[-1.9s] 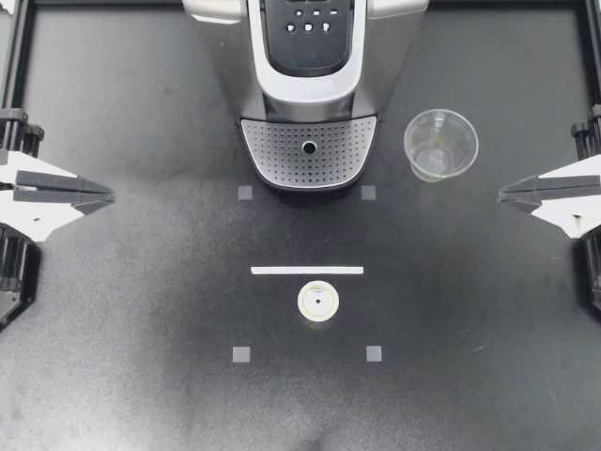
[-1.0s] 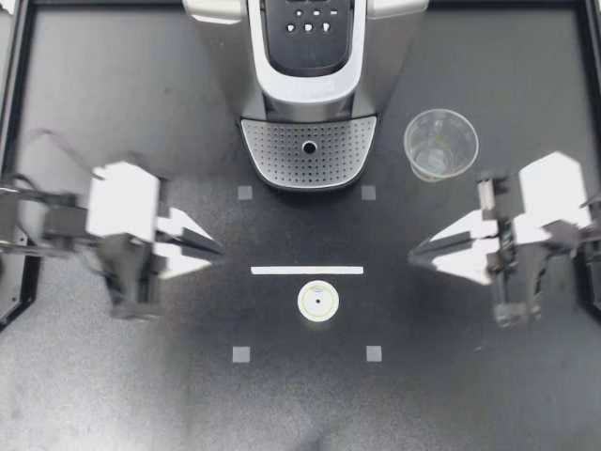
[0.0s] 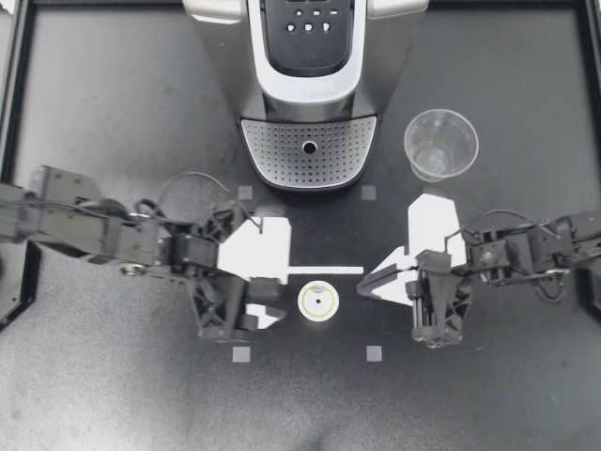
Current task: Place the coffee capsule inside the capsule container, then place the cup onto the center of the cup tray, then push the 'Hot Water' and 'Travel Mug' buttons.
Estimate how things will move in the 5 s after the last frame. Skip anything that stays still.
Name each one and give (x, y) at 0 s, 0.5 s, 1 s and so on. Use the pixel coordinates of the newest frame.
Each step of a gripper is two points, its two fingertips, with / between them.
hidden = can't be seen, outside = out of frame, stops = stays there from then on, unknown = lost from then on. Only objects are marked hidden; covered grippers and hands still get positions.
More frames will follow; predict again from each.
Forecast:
white coffee capsule: (318, 302) (318, 302) (318, 302) (318, 302) (317, 301) (316, 301) (309, 299) (294, 294) (285, 291) stops
silver and black coffee machine lid: (306, 47) (306, 47) (306, 47) (306, 47) (306, 47) (306, 47) (306, 47) (306, 47) (306, 47) (306, 42) (306, 33)
robot's left gripper: (280, 256)/(276, 322) (295, 261)/(289, 326) (305, 269)/(299, 333) (313, 271)/(307, 335) (319, 274)/(314, 335) (322, 284)/(318, 325) (305, 280)/(302, 321) (287, 273)/(284, 316) stops
robot's right gripper: (366, 290)/(366, 284) (359, 299)/(359, 294) (354, 301)/(354, 295) (347, 302)/(347, 297) (347, 302)/(347, 297) (345, 302)/(345, 297) (351, 268)/(351, 263) (329, 167)/(331, 162) (335, 117)/(337, 112) (341, 92)/(343, 87) (343, 36)/(344, 31)

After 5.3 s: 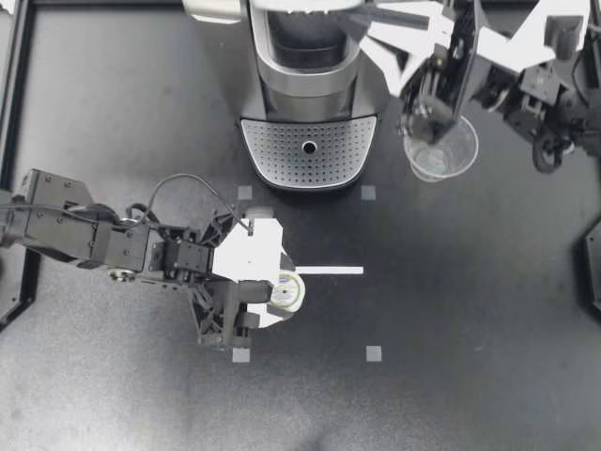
white coffee capsule: (285, 291) (285, 291) (295, 282) (304, 245) (298, 126) (306, 97) (308, 91) (308, 88) (309, 85) stops
silver and black coffee machine lid: (306, 25) (306, 15) (307, 9) stops
robot's left gripper: (287, 273)/(284, 316) (287, 273)/(284, 315) (289, 272)/(286, 314) (313, 230)/(305, 280) (304, 85)/(299, 143) (313, 76)/(307, 132) (316, 66)/(311, 121) (315, 64)/(310, 128) (315, 56)/(309, 134) (287, 136)/(292, 217) (255, 193)/(251, 272)
robot's right gripper: (349, 14)/(351, 9) outside outside outside outside outside outside outside outside outside outside

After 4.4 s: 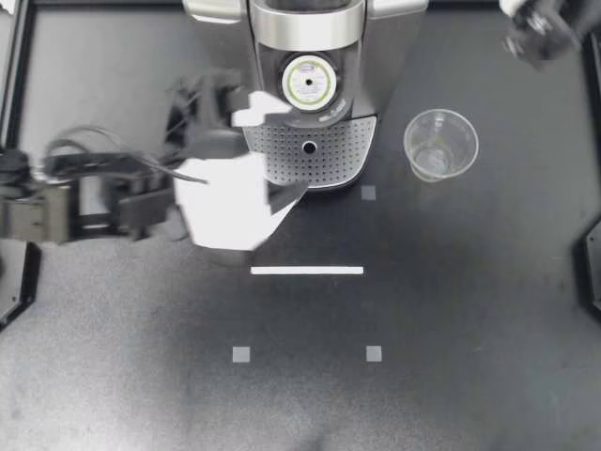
silver and black coffee machine lid: (307, 5) (307, 5) (307, 7) (306, 17) (306, 33) (306, 45) stops
robot's left gripper: (295, 115)/(300, 196) (260, 191)/(256, 271) (251, 190)/(247, 269) (249, 191)/(246, 269) (250, 195)/(245, 273) (250, 198)/(245, 276) (241, 185)/(240, 260) (240, 185)/(239, 258) (238, 191)/(236, 264) (235, 194)/(233, 267) (234, 196)/(232, 267)
robot's right gripper: outside outside outside outside (351, 0)/outside (349, 50)/(351, 46) (410, 102)/(411, 97) (465, 128)/(466, 125) (495, 128)/(502, 126) (477, 145)/(504, 140) (471, 146)/(498, 141)

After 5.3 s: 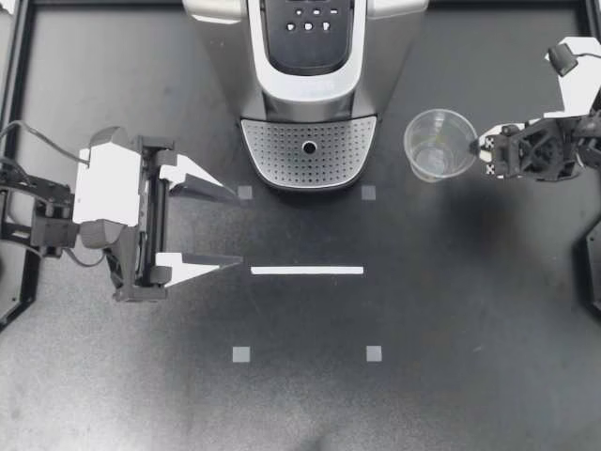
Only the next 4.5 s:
clear plastic cup: (440, 146) (432, 157) (396, 151) (347, 138) (325, 137) (316, 138) (310, 137) (309, 136) (312, 134) (316, 133)
robot's left gripper: (234, 196)/(231, 267) (232, 197)/(229, 268) (227, 197)/(224, 268) (222, 198)/(219, 269) (222, 198)/(219, 270) (222, 198)/(219, 270) (219, 199)/(215, 270) (209, 195)/(205, 267) stops
robot's right gripper: (471, 146)/(494, 143) (478, 143)/(480, 143) (438, 133)/(440, 133) (384, 122)/(386, 122) (362, 122)/(364, 122) (353, 122)/(355, 122) (346, 120)/(350, 120) (333, 122)/(359, 120) (364, 140)/(389, 137) (373, 128)/(395, 124)

